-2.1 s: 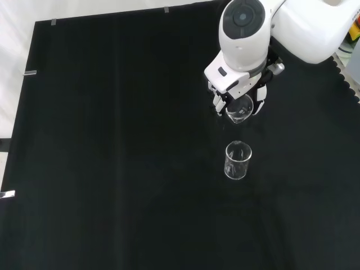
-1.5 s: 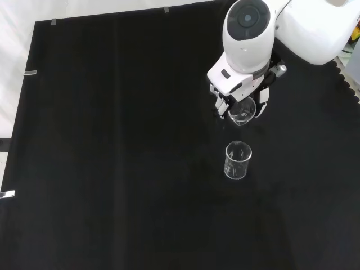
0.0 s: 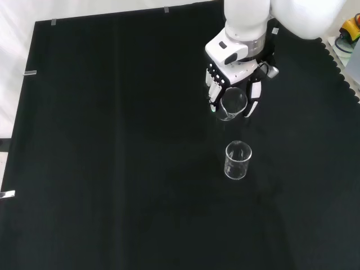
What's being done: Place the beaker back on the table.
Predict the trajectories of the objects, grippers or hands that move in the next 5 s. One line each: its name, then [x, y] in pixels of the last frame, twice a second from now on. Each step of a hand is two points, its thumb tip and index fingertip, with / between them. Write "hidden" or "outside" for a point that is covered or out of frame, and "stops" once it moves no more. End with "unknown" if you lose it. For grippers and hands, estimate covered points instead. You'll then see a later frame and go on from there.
clear glass beaker: [231, 105] [228, 106] [226, 107] [227, 111] [226, 117] [224, 122] [223, 125] [221, 127] [219, 129] [219, 131] [218, 132]
white five-fingered robot hand: [245, 116]/[214, 110] [242, 118]/[211, 112] [240, 119]/[210, 112] [242, 121]/[211, 115] [241, 126]/[211, 121] [239, 130]/[209, 126] [237, 132]/[208, 129] [236, 134]/[207, 131] [234, 137]/[205, 134] [234, 138]/[205, 135] [234, 140]/[205, 137]

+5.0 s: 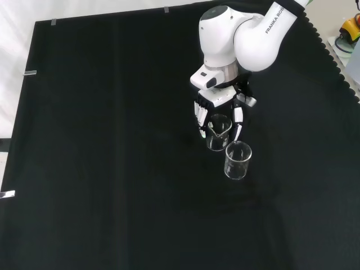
white five-fingered robot hand: [234, 140]/[205, 137] [235, 140]/[206, 137] [234, 137]/[206, 133] [234, 136]/[205, 133] [233, 137]/[207, 134] [232, 137]/[209, 134] [232, 138]/[208, 135] [231, 139]/[207, 138] [231, 141]/[206, 141] [229, 141]/[203, 143] [226, 140]/[200, 145]

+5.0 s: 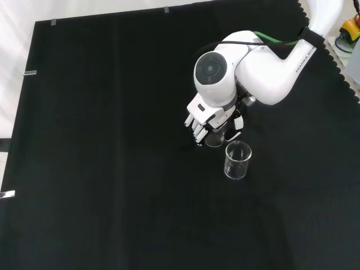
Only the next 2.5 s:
white five-fingered robot hand: [226, 140]/[200, 145] [227, 139]/[198, 144] [228, 137]/[198, 141] [231, 126]/[197, 128] [236, 108]/[200, 107] [240, 91]/[204, 85]

